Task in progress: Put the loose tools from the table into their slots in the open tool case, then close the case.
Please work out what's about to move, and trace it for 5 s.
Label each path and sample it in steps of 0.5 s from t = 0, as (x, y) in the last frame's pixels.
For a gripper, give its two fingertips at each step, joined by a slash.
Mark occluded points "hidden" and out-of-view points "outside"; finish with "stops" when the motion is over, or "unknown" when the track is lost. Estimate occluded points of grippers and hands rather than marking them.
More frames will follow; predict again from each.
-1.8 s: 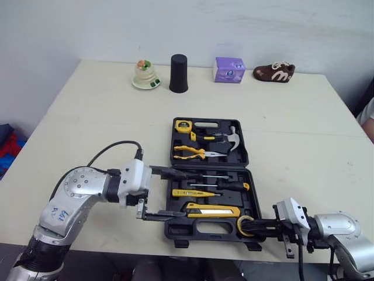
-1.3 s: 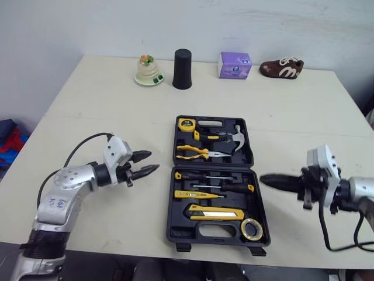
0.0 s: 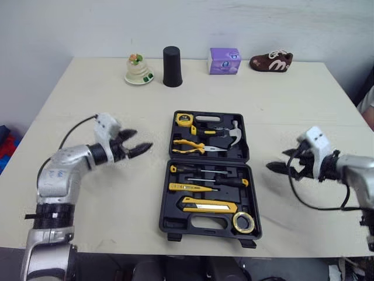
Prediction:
yellow tape roll: (244, 222) (245, 225) (238, 220) (238, 218) (240, 203) (239, 197) hidden hidden hidden hidden hidden
black plastic tool case: (209, 179) (210, 179) (204, 176) (203, 175) (206, 157) (213, 143) (222, 179) (219, 176) (215, 174) (211, 169) (214, 168)
left gripper: (137, 131)/(153, 144) (177, 138)/(179, 143) (176, 142)/(178, 146) (172, 140)/(174, 145) (170, 128)/(172, 133) (167, 124)/(169, 129) (140, 153)/(152, 166) (154, 149)/(161, 158) (168, 145)/(169, 150) (166, 153)/(167, 159) (209, 143)/(211, 148)
right gripper: (282, 152)/(266, 165) (243, 142)/(242, 146) (237, 145)/(237, 150) (237, 144)/(237, 148) (240, 135)/(240, 139) (249, 129)/(247, 134) (282, 157)/(271, 170) (269, 174)/(262, 183) (256, 191)/(254, 195) (255, 171)/(253, 175) (263, 170)/(261, 173)

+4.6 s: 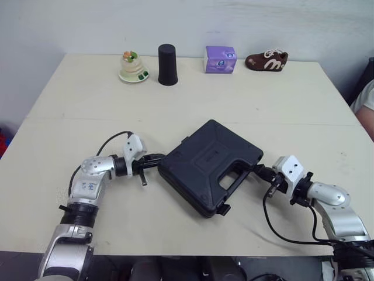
left gripper: (165, 156)/(165, 161) (219, 140)/(222, 144) (249, 146)/(251, 151) (254, 150)/(255, 155) (254, 152)/(255, 157) (252, 152)/(253, 157) (251, 154)/(252, 158) (247, 161)/(248, 165) (235, 174)/(237, 178) (224, 186)/(225, 190) (216, 190)/(217, 194)
right gripper: (255, 166)/(253, 169) (265, 172)/(263, 175) (263, 174)/(261, 177) (259, 172)/(257, 175) (268, 170)/(266, 173) (263, 166)/(262, 169) (257, 166)/(256, 169) (251, 176)/(249, 179) (239, 189)/(237, 192) (226, 202)/(225, 206) (218, 206)/(216, 210)

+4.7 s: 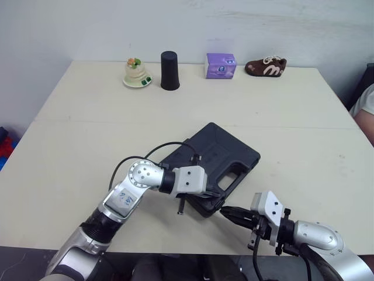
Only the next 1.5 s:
left gripper: (219, 191)/(220, 196) (212, 184)/(214, 190) (179, 157)/(188, 172) (100, 146)/(120, 162)
right gripper: (221, 207)/(220, 211) (223, 205)/(221, 208) (264, 191)/(259, 200) (334, 150)/(317, 178)

